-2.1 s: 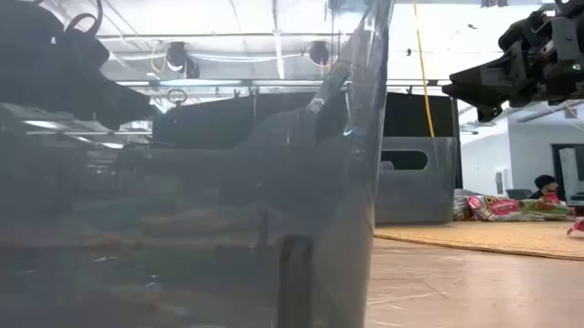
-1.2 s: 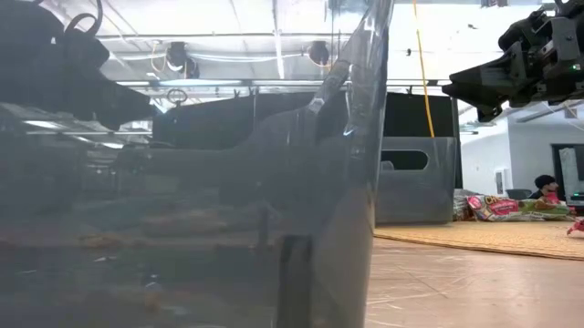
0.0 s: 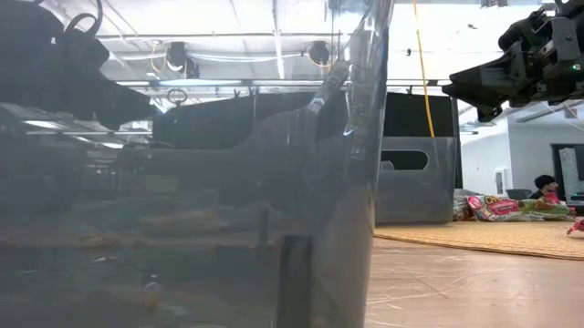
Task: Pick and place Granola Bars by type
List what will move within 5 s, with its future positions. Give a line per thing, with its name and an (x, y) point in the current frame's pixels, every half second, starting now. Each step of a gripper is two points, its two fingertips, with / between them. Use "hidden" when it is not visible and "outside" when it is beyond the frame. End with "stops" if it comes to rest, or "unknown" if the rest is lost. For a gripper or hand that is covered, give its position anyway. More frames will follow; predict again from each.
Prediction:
robot's right gripper: (457, 82)/(451, 89) (457, 82)/(451, 89) (457, 82)/(451, 89) (457, 82)/(451, 89) (457, 82)/(451, 88) (458, 43)/(451, 53) (442, 67)/(441, 72) (457, 123)/(454, 121) (467, 134)/(465, 130) (466, 141)/(463, 138) (466, 151)/(463, 152)

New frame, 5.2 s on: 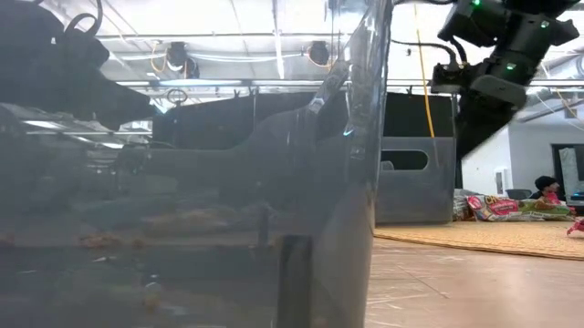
blue-wrapped granola bar: hidden hidden hidden hidden hidden hidden hidden hidden hidden (311, 91) (323, 51)
robot's right gripper: (458, 148)/(454, 148) (388, 108)/(394, 109) (346, 131)/(352, 130) (347, 170)/(351, 168) (352, 173)/(358, 171) (355, 189)/(360, 186) (351, 186)/(355, 184) (351, 184)/(351, 184) (343, 156)/(343, 156) (337, 80)/(337, 80) (363, 61)/(363, 61)

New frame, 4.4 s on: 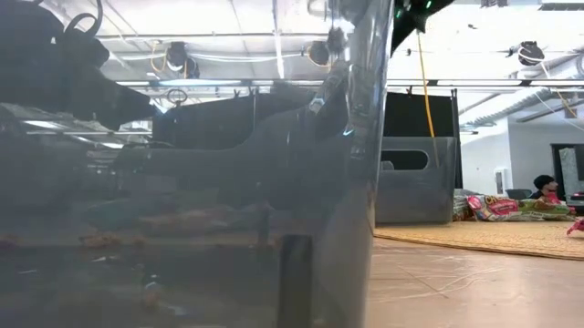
blue-wrapped granola bar: (308, 98) (321, 59) (356, 27) (381, 9) hidden (370, 51) (355, 114) (362, 152) (362, 153) (361, 151) (363, 160)
robot's right gripper: (336, 94)/(336, 94) (357, 61)/(357, 61) (391, 47)/(391, 47) outside outside (410, 37)/(410, 37) (393, 120)/(393, 120) (396, 148)/(396, 148) stops

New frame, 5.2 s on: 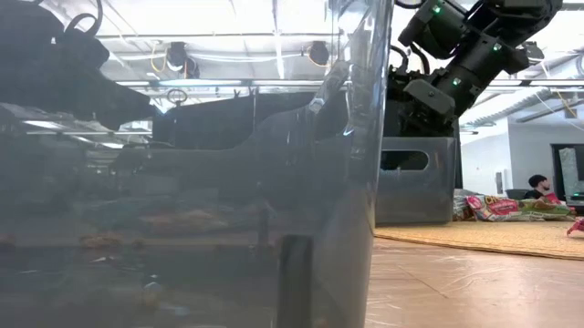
robot's right gripper: (393, 156)/(393, 156) (392, 155)/(392, 155) (371, 115)/(372, 118) (356, 122)/(357, 124) (332, 151)/(332, 151) (344, 175)/(344, 175) (334, 132)/(334, 132) (350, 100)/(350, 100) (359, 164)/(359, 164) (362, 176)/(363, 172) (364, 187)/(365, 184)

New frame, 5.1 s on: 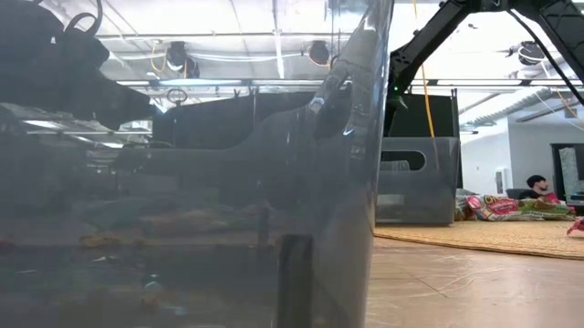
dark-wrapped granola bar: hidden hidden hidden hidden hidden hidden (328, 96) (345, 119) (362, 143) hidden hidden
robot's right gripper: (364, 187)/(365, 184) (367, 191)/(370, 188) (367, 194)/(368, 192) (365, 193)/(365, 193) (356, 159)/(356, 159) (341, 106)/(341, 106) (351, 100)/(351, 100) (390, 144)/(390, 144) (381, 151)/(381, 151) (367, 146)/(367, 146) (361, 147)/(361, 147)

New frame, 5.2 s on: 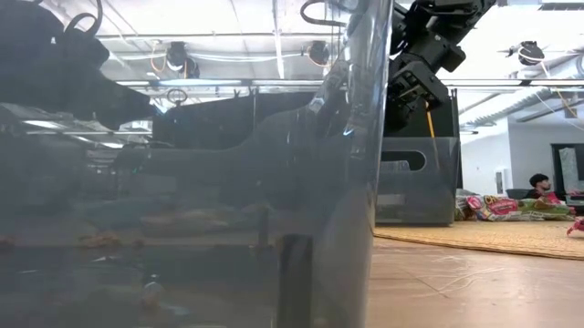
robot's right gripper: (361, 147)/(361, 147) (359, 142)/(359, 142) (360, 149)/(360, 149) (354, 154)/(354, 154) (354, 173)/(354, 172) (352, 170)/(349, 169) (354, 170)/(347, 169) (352, 147)/(346, 149) (355, 148)/(347, 152) (357, 149)/(348, 154) (347, 114)/(337, 121)

